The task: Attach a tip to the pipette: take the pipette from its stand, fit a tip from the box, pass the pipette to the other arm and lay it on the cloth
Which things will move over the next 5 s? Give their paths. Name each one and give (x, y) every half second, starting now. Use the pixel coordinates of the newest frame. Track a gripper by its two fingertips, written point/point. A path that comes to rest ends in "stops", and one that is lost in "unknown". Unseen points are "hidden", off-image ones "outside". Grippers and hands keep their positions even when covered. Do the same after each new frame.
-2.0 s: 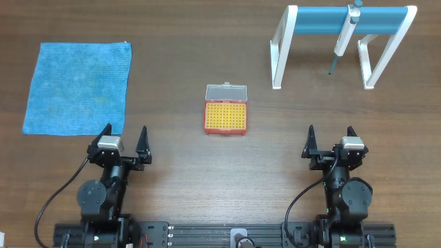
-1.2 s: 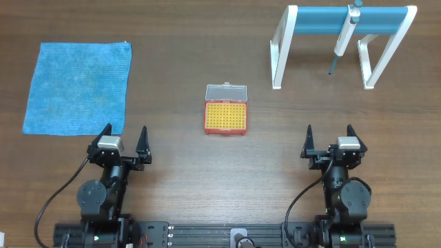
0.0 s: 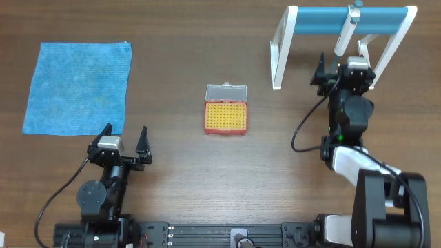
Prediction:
white and blue pipette: (347, 33) (347, 33) (347, 33) (347, 33) (345, 33) (347, 32) (342, 37) (292, 68) (245, 94) (222, 91) (223, 88)
robot's right gripper: (324, 56)/(360, 59) (327, 40)/(361, 44) (324, 41)/(358, 43) (325, 37)/(359, 39) (339, 38)/(343, 39) (342, 34)/(346, 34) (338, 37)/(342, 37) (282, 67)/(286, 65) (236, 98)/(239, 95) (214, 91)/(217, 88) (217, 89)/(220, 87)

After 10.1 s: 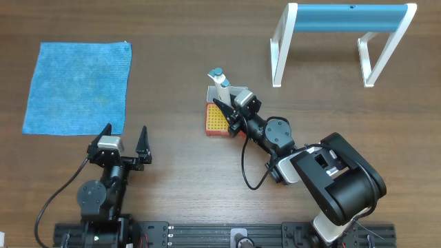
white and blue pipette: (223, 92) (225, 80) (223, 64) (226, 63) (228, 68) (218, 79) (218, 77) (215, 76) (165, 86) (116, 97) (71, 88)
yellow pipette tip: hidden hidden hidden (228, 124) (225, 134) (221, 146) (220, 145) (218, 144) (187, 146) (156, 149) hidden
robot's left gripper: (111, 122)/(143, 125) (111, 122)/(143, 125) (111, 122)/(143, 125) (111, 122)/(143, 125) (137, 127)/(141, 122) (151, 92)/(153, 82) (207, 45)/(206, 47) (233, 61)/(229, 68) (231, 63)/(231, 64) (146, 76)/(148, 72) (45, 74)/(51, 70)
robot's right gripper: (218, 97)/(221, 94) (217, 82)/(220, 79) (218, 77)/(222, 74) (218, 77)/(221, 75) (219, 79)/(222, 78) (209, 91)/(212, 90) (208, 90)/(210, 89) (205, 91)/(207, 89) (196, 98)/(214, 87) (263, 72)/(276, 69) (271, 69)/(292, 75)

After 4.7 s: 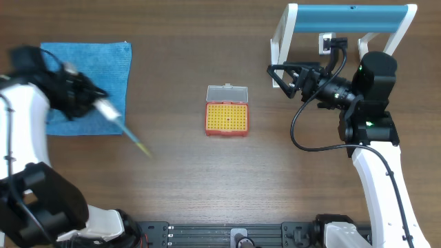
white and blue pipette: (96, 101) (54, 80) (80, 72) (65, 78) (74, 83) (76, 86) stops
yellow pipette tip: (144, 149) hidden hidden hidden hidden hidden hidden (72, 134) stops
robot's left gripper: (106, 94)/(109, 89) (51, 69)/(57, 67) (81, 59)/(87, 60) (66, 66)/(72, 66) (73, 66)/(79, 66) (75, 74)/(88, 73) (61, 67)/(87, 66) (36, 19)/(72, 15) (55, 100)/(96, 97) (63, 150)/(104, 143) (65, 151)/(104, 141)
robot's right gripper: (270, 68)/(283, 65) (299, 71)/(327, 84) (321, 86)/(350, 102) (319, 75)/(348, 92) (319, 75)/(348, 92) (319, 75)/(348, 92) (319, 75)/(348, 92) (326, 60)/(357, 76) (344, 107)/(382, 120) (348, 135)/(389, 144) (341, 150)/(381, 158)

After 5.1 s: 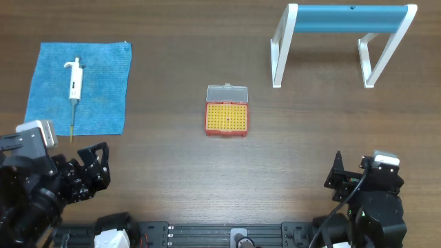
robot's left gripper: (65, 151)/(104, 141) (60, 111)/(102, 109) (87, 110)/(123, 112) (102, 120)/(134, 119) (106, 124)/(136, 122) stops
robot's right gripper: (340, 153)/(380, 161) (339, 158)/(378, 166) (338, 158)/(378, 166) (338, 158)/(378, 166) (338, 158)/(378, 166) (338, 159)/(378, 167) (339, 116)/(379, 121) (318, 124)/(353, 127) stops

